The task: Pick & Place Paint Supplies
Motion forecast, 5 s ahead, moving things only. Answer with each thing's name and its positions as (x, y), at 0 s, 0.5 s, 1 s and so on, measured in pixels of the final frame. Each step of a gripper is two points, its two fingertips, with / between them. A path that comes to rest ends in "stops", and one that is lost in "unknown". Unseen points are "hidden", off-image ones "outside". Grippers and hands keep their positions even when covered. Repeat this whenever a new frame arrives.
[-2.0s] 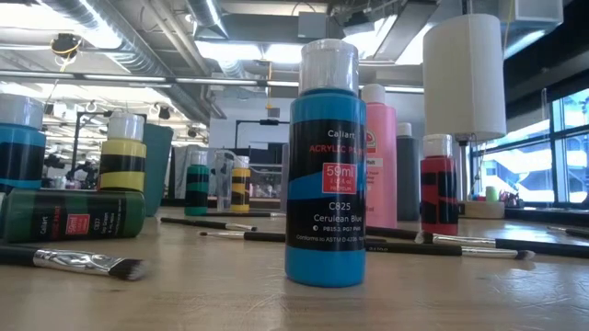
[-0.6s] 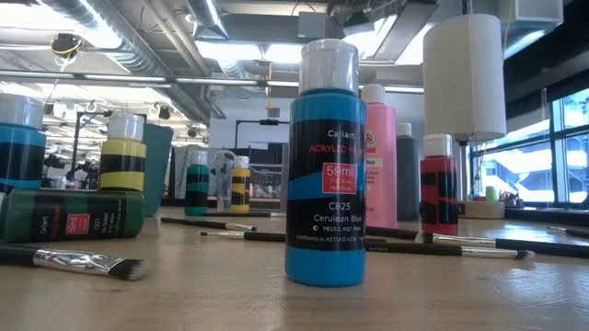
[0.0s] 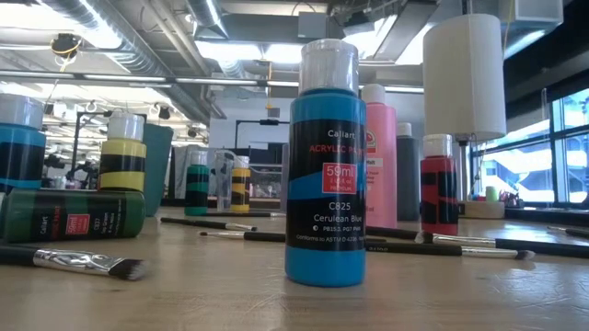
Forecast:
thin black paintbrush: hidden hidden hidden hidden (163, 42) (162, 46) (159, 59) (156, 73) (154, 86) (152, 93) (150, 99)
robot's left gripper: outside outside outside outside (193, 36)/(193, 36) (188, 33)/(187, 32) (181, 45)/(181, 44) (181, 52)/(181, 51) (176, 70)/(176, 69) (175, 77)/(175, 76) (172, 86)/(173, 86)

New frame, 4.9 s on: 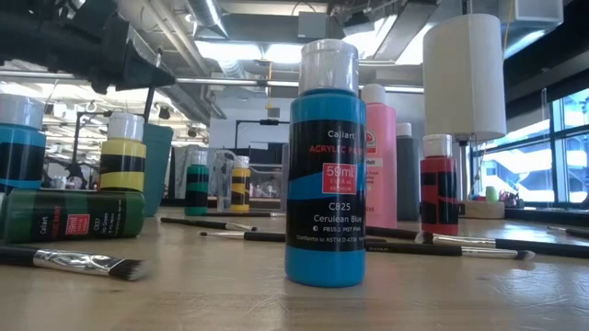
robot's left gripper: (174, 82)/(174, 81) (170, 87)/(171, 86) (171, 90)/(172, 89) (170, 93)/(172, 92) (171, 62)/(176, 53) outside outside (79, 43)/outside (94, 110)/(75, 87) (88, 102)/(60, 72) (85, 103)/(56, 73)

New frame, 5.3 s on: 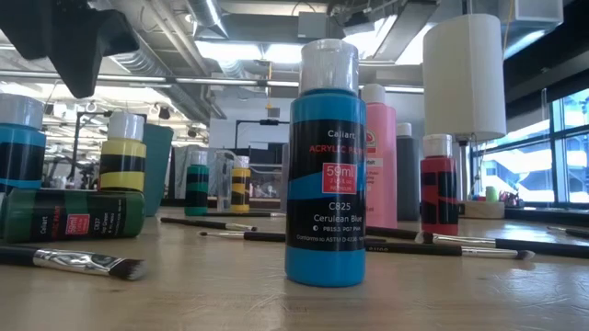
robot's left gripper: (83, 96)/(36, 61) (82, 97)/(11, 48) (72, 119)/(29, 88) (81, 149)/(53, 130) (91, 155)/(77, 139) (82, 179)/(72, 174) (79, 194)/(66, 195) (80, 195)/(67, 195) (83, 195)/(66, 194) (87, 195)/(67, 194) (91, 194)/(74, 194)

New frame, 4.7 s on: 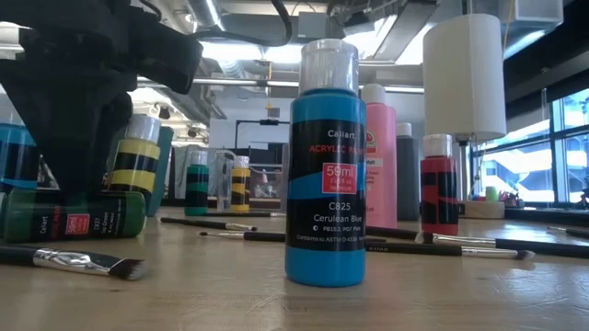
robot's left gripper: (92, 194)/(75, 194) (86, 195)/(68, 194) (84, 195)/(63, 194) (81, 195)/(60, 193) (76, 196)/(52, 192) (81, 195)/(58, 193) (81, 195)/(58, 193) (84, 195)/(60, 193) (85, 195)/(63, 193) (81, 201)/(58, 204) (77, 211)/(52, 216)

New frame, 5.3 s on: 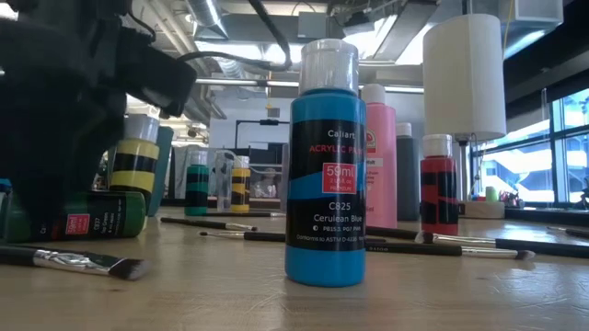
dark green paint bottle: (65, 215) (65, 215) (63, 215) (62, 214) (64, 200) (80, 146) hidden hidden hidden hidden hidden
robot's left gripper: (74, 218)/(48, 227) (66, 224)/(38, 234) (62, 225)/(44, 232) (61, 225)/(47, 230) (60, 215)/(46, 218) (88, 140)/(75, 135) outside outside outside outside outside

